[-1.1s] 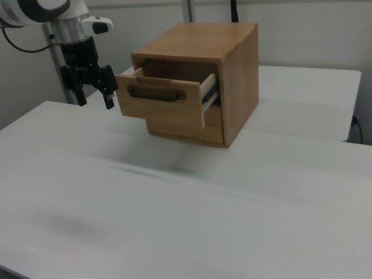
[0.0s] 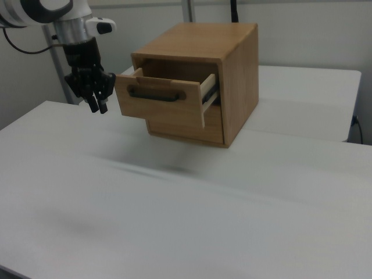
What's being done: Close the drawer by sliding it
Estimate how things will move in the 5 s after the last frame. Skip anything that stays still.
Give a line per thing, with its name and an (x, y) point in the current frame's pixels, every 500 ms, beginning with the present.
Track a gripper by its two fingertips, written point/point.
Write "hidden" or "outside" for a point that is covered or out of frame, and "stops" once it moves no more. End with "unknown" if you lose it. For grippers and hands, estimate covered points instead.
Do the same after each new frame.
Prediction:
wooden drawer with black handle: (166, 96) (166, 96) (166, 96) (166, 96) (169, 90) (173, 83) (177, 77) stops
gripper: (106, 112)/(96, 111) (110, 111)/(108, 111) (132, 119)/(131, 119) (153, 112)/(152, 112) (168, 100)/(167, 100) (178, 90)/(177, 90) (179, 88)/(179, 88) (171, 105)/(170, 104) (141, 108)/(140, 107) (100, 110)/(99, 110) (107, 111)/(87, 107)

